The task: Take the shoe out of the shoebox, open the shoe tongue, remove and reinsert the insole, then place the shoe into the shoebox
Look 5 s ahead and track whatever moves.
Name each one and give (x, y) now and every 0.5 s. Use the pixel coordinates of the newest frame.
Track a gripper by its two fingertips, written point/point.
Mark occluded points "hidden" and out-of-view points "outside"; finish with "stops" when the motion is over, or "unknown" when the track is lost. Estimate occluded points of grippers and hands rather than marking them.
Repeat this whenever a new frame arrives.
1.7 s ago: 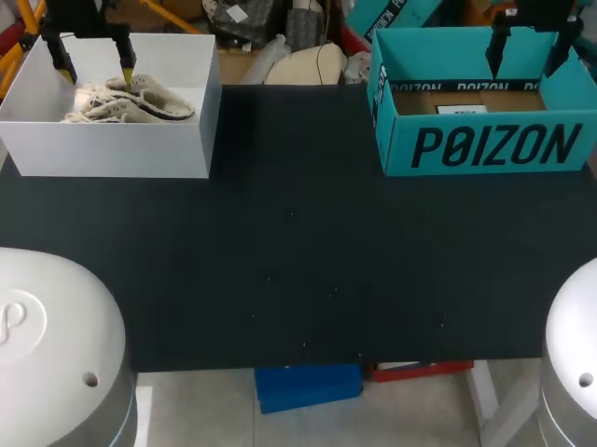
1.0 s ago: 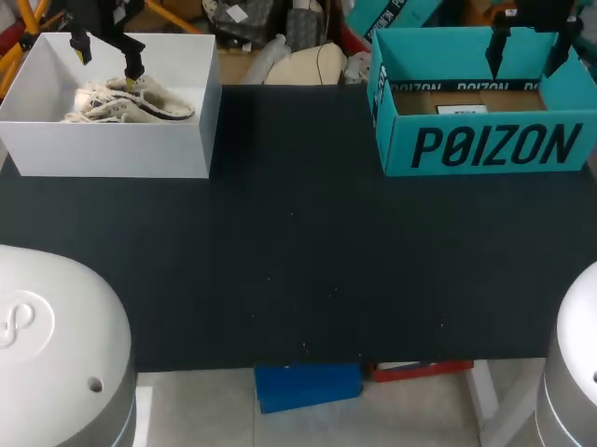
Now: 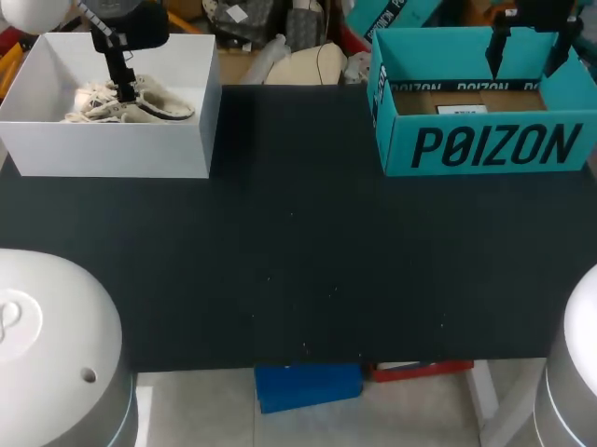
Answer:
black and white canvas shoe: (121, 136) (121, 136) (121, 136) (121, 136) (121, 136) (121, 136) (121, 136) (121, 136) (118, 123) (131, 109) (173, 115)
robot's left gripper: (119, 64)/(128, 103) (107, 80)/(107, 92) (97, 92)/(98, 101) (94, 90)/(96, 104) (107, 99)/(108, 111) (121, 110)/(121, 120) (130, 120)/(129, 129) (132, 129)/(132, 130) (128, 113)/(128, 114) (123, 79)/(123, 80) (150, 43)/(150, 44)

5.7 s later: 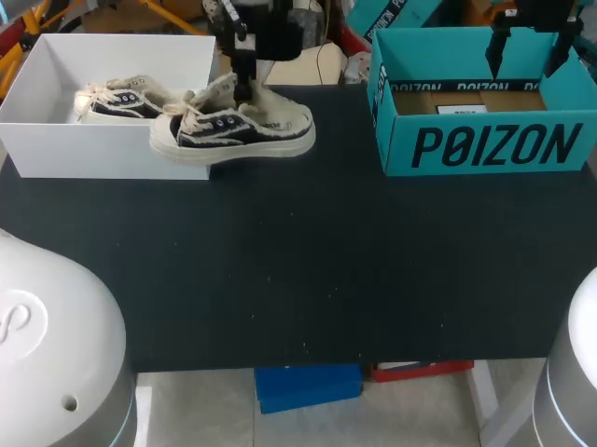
black and white canvas shoe: (233, 123) (253, 168) (272, 213) (287, 250) stops
robot's left gripper: (247, 113)/(247, 114) (288, 182)/(288, 182) (299, 227)/(299, 228) (313, 207)/(310, 227) (279, 182)/(262, 211) (257, 180)/(238, 208) (256, 181)/(237, 209) (242, 182)/(225, 215) (214, 198)/(198, 236) (211, 203)/(199, 243) (210, 203)/(198, 243)
robot's right gripper: (495, 76)/(542, 75) (495, 76)/(542, 75) (495, 76)/(542, 75) (495, 76)/(542, 75) (495, 76)/(542, 75) (495, 76)/(542, 75) (495, 76)/(542, 75) (495, 76)/(542, 75) (495, 76)/(542, 75) (495, 76)/(542, 75) (453, 54)/(500, 42)

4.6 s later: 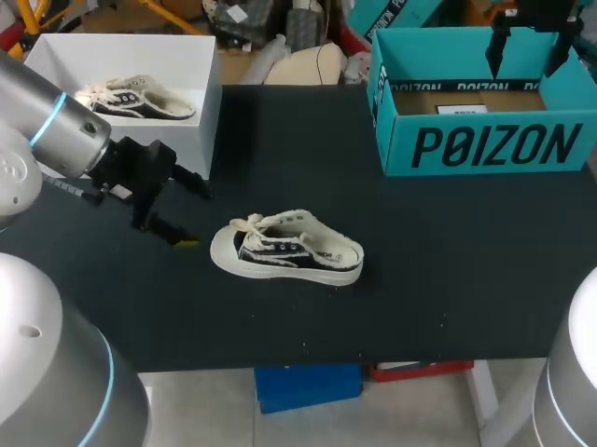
robot's right gripper: (495, 76)/(542, 75) (439, 60)/(485, 43) (434, 76)/(469, 43) (381, 124)/(396, 85) (376, 125)/(391, 87) (370, 180)/(385, 141) (369, 186)/(385, 149) (369, 204)/(387, 167) (369, 226)/(384, 186) (359, 257)/(374, 217) (345, 269)/(359, 231)

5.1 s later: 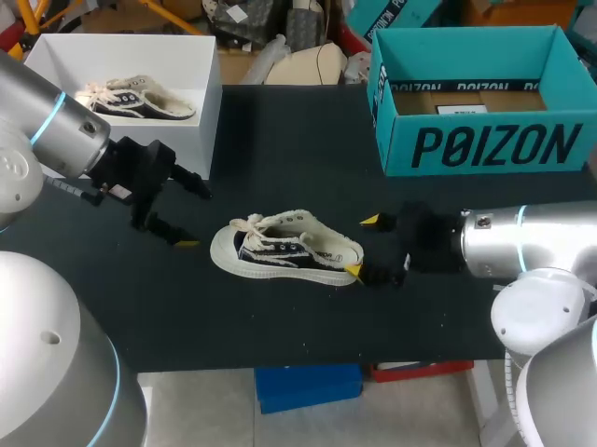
robot's left gripper: (210, 203)/(198, 242) (210, 203)/(198, 242) (210, 203)/(198, 242) (210, 203)/(198, 242) (210, 203)/(198, 242) (210, 203)/(198, 242) (210, 203)/(198, 242) (210, 203)/(198, 242) (208, 200)/(197, 240) (214, 196)/(217, 238) (219, 201)/(231, 238)
robot's right gripper: (345, 269)/(359, 231) (339, 270)/(353, 233) (336, 277)/(350, 240) (333, 278)/(346, 243) (337, 273)/(344, 242) (341, 261)/(345, 231) (340, 264)/(344, 234) stops

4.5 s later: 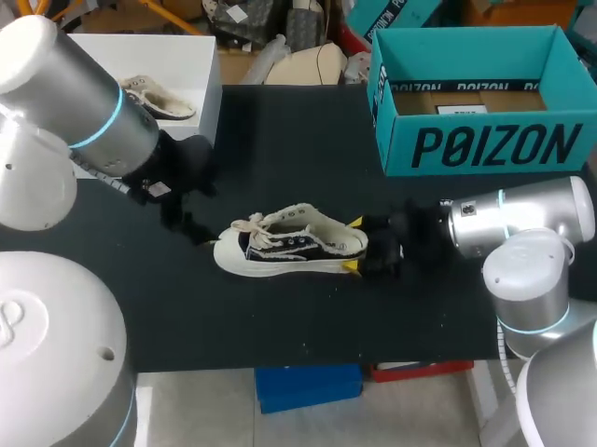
robot's left gripper: (214, 196)/(217, 238) (219, 201)/(231, 238) (222, 196)/(254, 224) (218, 201)/(263, 215) (235, 210)/(284, 209) (259, 215)/(307, 220) (272, 224)/(318, 231) (272, 223)/(314, 237) (278, 227)/(304, 238) (292, 229)/(293, 229) (293, 219)/(294, 219)

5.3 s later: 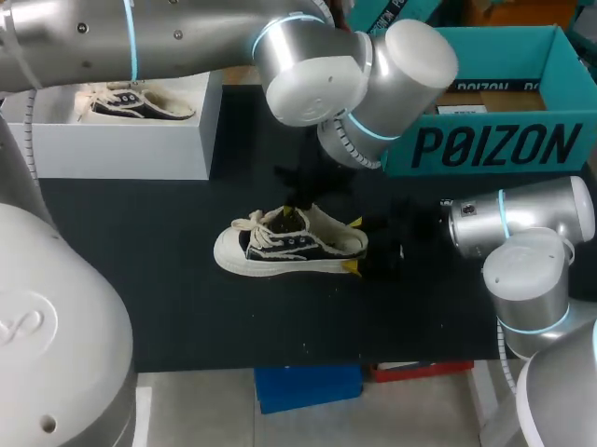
robot's left gripper: (284, 210)/(285, 210) (259, 203)/(260, 203) (225, 202)/(251, 205) (190, 204)/(238, 208) (172, 214)/(219, 217) (172, 211)/(219, 216) (203, 177)/(236, 189) (269, 189)/(270, 189) (271, 188)/(271, 188) (279, 200)/(279, 200) (290, 199)/(290, 199)

